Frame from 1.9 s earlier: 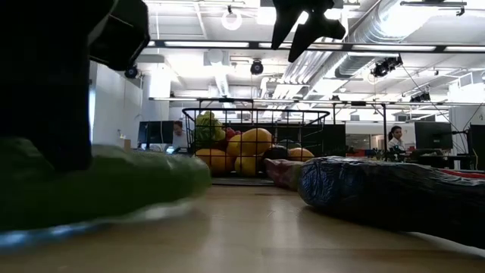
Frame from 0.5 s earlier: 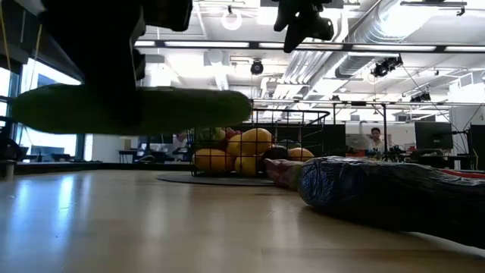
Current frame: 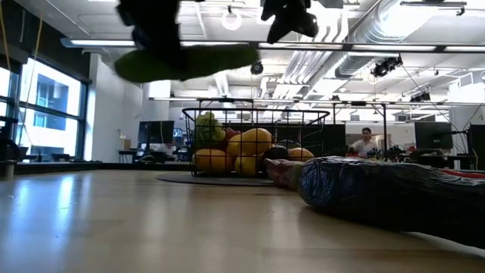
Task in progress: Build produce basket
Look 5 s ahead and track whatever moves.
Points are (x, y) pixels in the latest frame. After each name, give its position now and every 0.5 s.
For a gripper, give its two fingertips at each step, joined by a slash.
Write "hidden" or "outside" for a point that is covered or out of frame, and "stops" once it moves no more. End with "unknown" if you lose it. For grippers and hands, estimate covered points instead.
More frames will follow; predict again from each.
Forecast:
green cucumber: (186, 62) (187, 55) (200, 42) (212, 34) (213, 35) (230, 49) (248, 64) (263, 79) (268, 96) (274, 113) (284, 133)
robot's left gripper: (184, 82)/(184, 77) (187, 71)/(185, 68) (199, 57)/(197, 57) (210, 49)/(208, 50) (211, 48)/(207, 50) (213, 56)/(209, 58) (212, 62)/(211, 66) (208, 66)/(209, 72) (201, 77)/(204, 84) (199, 86)/(203, 90) (199, 88)/(203, 91)
robot's right gripper: (265, 21)/(270, 40) outside/(243, 17) outside/(232, 28) (216, 24)/(229, 50) (219, 25)/(230, 45) (220, 37)/(225, 46) (231, 56)/(237, 63) (261, 81)/(268, 84) (275, 96)/(282, 97) (270, 120)/(276, 120) (271, 123)/(284, 125)

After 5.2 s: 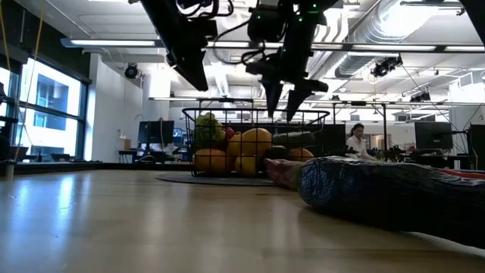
orange-red carrot: (458, 179) (458, 179) (458, 179) (458, 179) (458, 179) (458, 179) (458, 179) (458, 179) (458, 179) (449, 167) (393, 111)
robot's left gripper: (202, 90)/(206, 91) (200, 81)/(205, 79) (202, 72)/(204, 63) (196, 51)/(197, 43) (195, 47)/(196, 40) (197, 53)/(201, 47) (204, 51)/(211, 45) (212, 43)/(221, 36) stops
robot's right gripper: (271, 117)/(286, 120) (276, 86)/(292, 91) (280, 64)/(296, 71) (300, 62)/(318, 68) (339, 69)/(356, 68) (392, 94)/(409, 91) (414, 125)/(434, 126) (438, 161)/(461, 161) (453, 187)/(477, 188) (463, 185)/(464, 185) (377, 116)/(377, 116)

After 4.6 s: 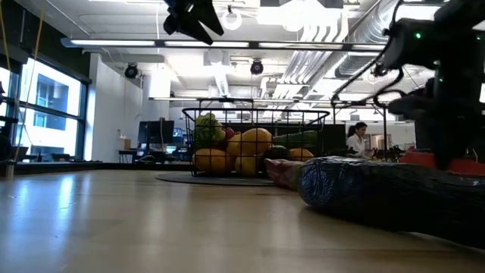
orange-red carrot: (447, 165) (379, 98) (319, 56) (288, 81) (280, 115) (287, 136) (294, 147) stops
robot's left gripper: (212, 43)/(221, 36) (213, 42)/(222, 35) (210, 46)/(219, 38) (201, 53)/(211, 45) (200, 54)/(210, 46) (201, 53)/(210, 45) (206, 49)/(209, 42) (213, 36)/(205, 31) (201, 40)/(190, 32) (169, 63)/(154, 54) (161, 83)/(145, 75)
robot's right gripper: (445, 173)/(447, 173) (364, 100)/(364, 100) (316, 51)/(317, 51) (282, 82)/(282, 82) (278, 122)/(279, 123) (273, 125)/(280, 128) (263, 94)/(273, 101) (273, 81)/(287, 88) (290, 72)/(308, 79) (297, 51)/(322, 64) (299, 65)/(335, 86)

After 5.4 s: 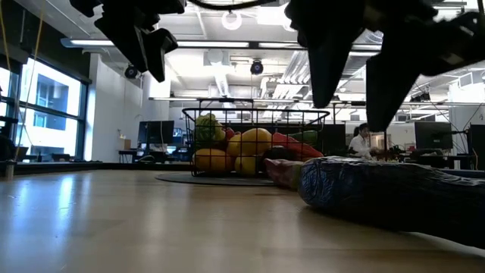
dark plastic-wrapped eggplant: (402, 199) (404, 203) (352, 173) (300, 142) (258, 88) (222, 18) (227, 2) (226, 1) (222, 1) (221, 4) (221, 8)
robot's left gripper: (162, 82)/(147, 74) (162, 82)/(146, 74) (164, 82)/(148, 75) (166, 82)/(150, 78) (165, 72)/(150, 64) (163, 36)/(146, 21) (188, 8)/outside outside outside outside (225, 7)/(225, 4)
robot's right gripper: (325, 108)/(369, 128) (330, 171)/(380, 185) (338, 202)/(365, 208) (260, 145)/(283, 155) (223, 73)/(240, 81) (206, 5)/(218, 14) outside outside outside outside outside

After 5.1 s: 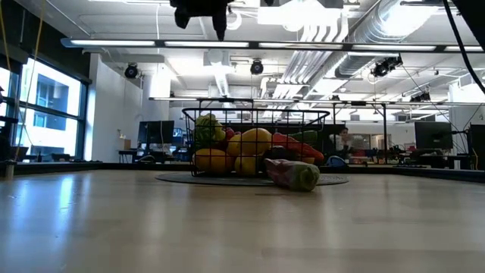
dark plastic-wrapped eggplant: (221, 9) (224, 32) (240, 53) (256, 74) (266, 98) (272, 124) (273, 130) stops
robot's left gripper: (225, 12)/(225, 9) (227, 42)/(229, 40) (243, 72)/(243, 74) (258, 98)/(257, 101) (266, 85)/(265, 92) (259, 86)/(258, 96) (243, 74)/(246, 82) (224, 43)/(227, 49) (201, 17)/(202, 18) (195, 16)/(196, 17) (190, 24)/(191, 24)
robot's right gripper: outside/(220, 3) outside/(247, 5) (257, 13)/(269, 21) (261, 19)/(273, 25) (263, 21)/(275, 27) (267, 24)/(279, 30) (266, 20)/(278, 29) (276, 14)/(292, 24) (278, 28)/(299, 36) (277, 69)/(302, 76) (282, 127)/(309, 133)

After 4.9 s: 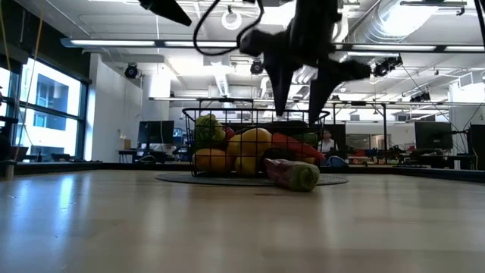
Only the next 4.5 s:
purple and green wrapped vegetable: (293, 174) (293, 174) (300, 165) (302, 140) (277, 75) (263, 78) (268, 108) (280, 132) (282, 136) (282, 136)
robot's left gripper: (190, 24)/(191, 24) (190, 24)/(191, 24) (190, 24)/(191, 24) (190, 25)/(191, 24) (190, 25)/(191, 24) (189, 26)/(191, 24) (185, 32)/(189, 29) (183, 36)/(186, 32) (182, 15)/(182, 6) (158, 15)/(155, 1)
robot's right gripper: (281, 115)/(308, 120) (278, 157)/(305, 164) (296, 182)/(319, 186) (289, 154)/(295, 156) (262, 63)/(265, 67) (255, 75)/(258, 77) (256, 114)/(260, 116) (259, 117)/(269, 122) (243, 81)/(253, 89) (230, 52)/(240, 63)

